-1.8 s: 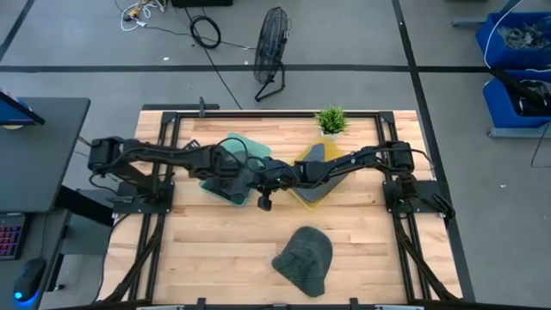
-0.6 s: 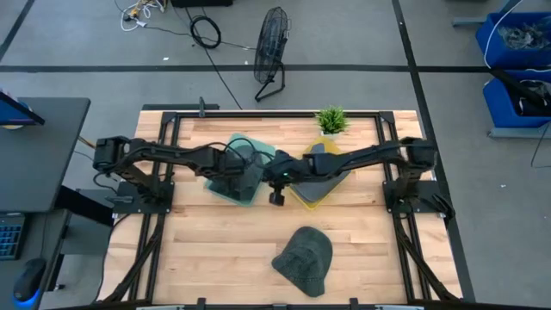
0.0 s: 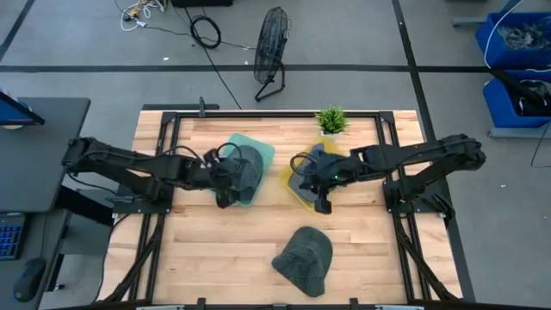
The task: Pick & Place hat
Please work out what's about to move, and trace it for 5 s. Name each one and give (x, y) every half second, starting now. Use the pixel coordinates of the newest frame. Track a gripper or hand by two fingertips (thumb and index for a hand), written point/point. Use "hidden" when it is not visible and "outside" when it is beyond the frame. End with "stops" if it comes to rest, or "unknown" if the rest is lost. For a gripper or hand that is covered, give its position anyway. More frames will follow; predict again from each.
dark green bucket hat: (305, 261) (305, 261) (305, 261) (305, 261) (306, 262) (301, 260) (287, 245) (274, 221) (271, 207) (268, 198) (268, 201)
robot's left gripper: (237, 176)/(237, 177) (239, 178)/(241, 185) (238, 177)/(241, 185) (238, 182)/(240, 190) (238, 182)/(240, 190) (249, 179)/(251, 188) (266, 214)/(265, 221) (272, 211)/(272, 218) (273, 201)/(273, 214) (267, 186)/(268, 196) (265, 185)/(266, 194)
robot's right gripper: (300, 188)/(300, 187) (311, 234)/(312, 228) (311, 255)/(311, 247) (311, 262)/(311, 254) (314, 260)/(315, 253) (309, 254)/(309, 253) (290, 243)/(290, 242) (279, 213)/(280, 213) (275, 202)/(276, 202) (272, 194)/(273, 193) (272, 197)/(272, 197)

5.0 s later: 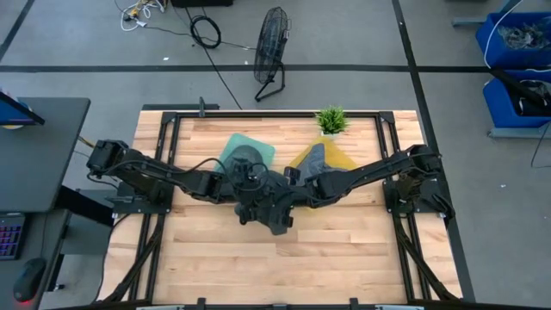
dark green bucket hat: (268, 201) (263, 193) (246, 170) (238, 165) (242, 173) (246, 180) (249, 184) (251, 188) stops
teal plastic tray: (241, 169) (241, 169) (241, 169) (240, 169) (245, 174) (250, 178) (251, 181) stops
dark gray hat: (238, 172) (238, 172) (238, 172) (238, 172) (243, 177) (247, 182) (249, 184) (252, 186) stops
robot's left gripper: (265, 185)/(266, 194) (265, 185)/(265, 185) (240, 154)/(240, 154) (240, 149)/(240, 150) (247, 153)/(247, 154) (257, 161)/(257, 161) (255, 169)/(256, 169) (253, 169)/(253, 170) (251, 170)/(252, 171) (256, 162)/(259, 168) (232, 160)/(235, 165)
robot's right gripper: (272, 197)/(272, 197) (272, 194)/(273, 189) (302, 163)/(303, 159) (286, 165)/(286, 165) (262, 169)/(262, 169) (259, 175)/(259, 175) (263, 182)/(263, 182) (261, 178)/(261, 177) (270, 186)/(270, 186) (273, 188)/(273, 188) (276, 193)/(276, 193)

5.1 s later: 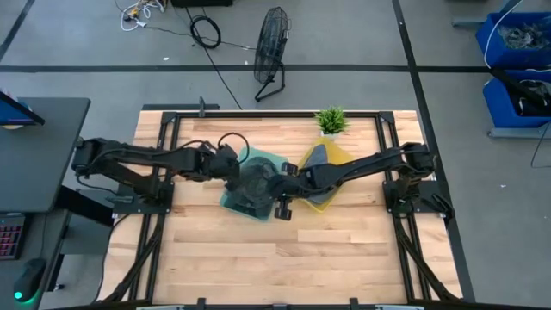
dark green bucket hat: (254, 186) (253, 186) (248, 177) (243, 173) stops
teal plastic tray: (254, 183) (253, 183) (249, 173) (244, 169) stops
dark gray hat: (254, 185) (253, 184) (249, 174) (244, 169) stops
robot's left gripper: (229, 162)/(232, 165) (239, 182)/(239, 182) (234, 178)/(234, 178) (223, 169)/(223, 169) (221, 166)/(221, 166) (202, 149)/(202, 149) (204, 148)/(205, 148) (214, 161)/(214, 161) (218, 167)/(218, 167) (220, 174)/(220, 174) (220, 174)/(220, 174)
robot's right gripper: (273, 194)/(273, 194) (266, 198)/(266, 198) (262, 183)/(262, 183) (266, 178)/(266, 178) (295, 160)/(295, 160) (334, 155)/(334, 155) (354, 157)/(354, 157) (353, 160)/(353, 160) (346, 164)/(346, 164) stops

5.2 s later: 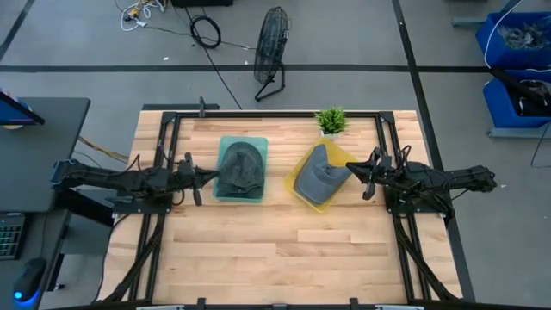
robot's left gripper: (219, 173)/(219, 173) (214, 168)/(214, 169) (211, 165)/(211, 165) stops

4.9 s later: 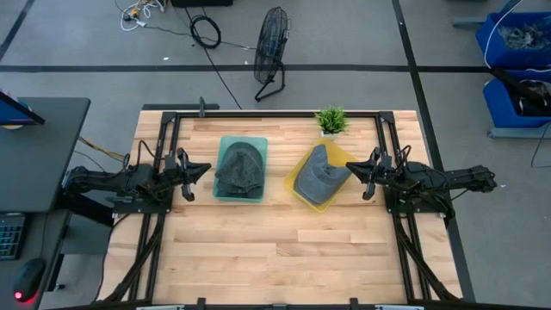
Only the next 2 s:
gloved human hand: outside outside (6, 272)/(26, 264) (11, 285)/(29, 266) (11, 285)/(29, 266)

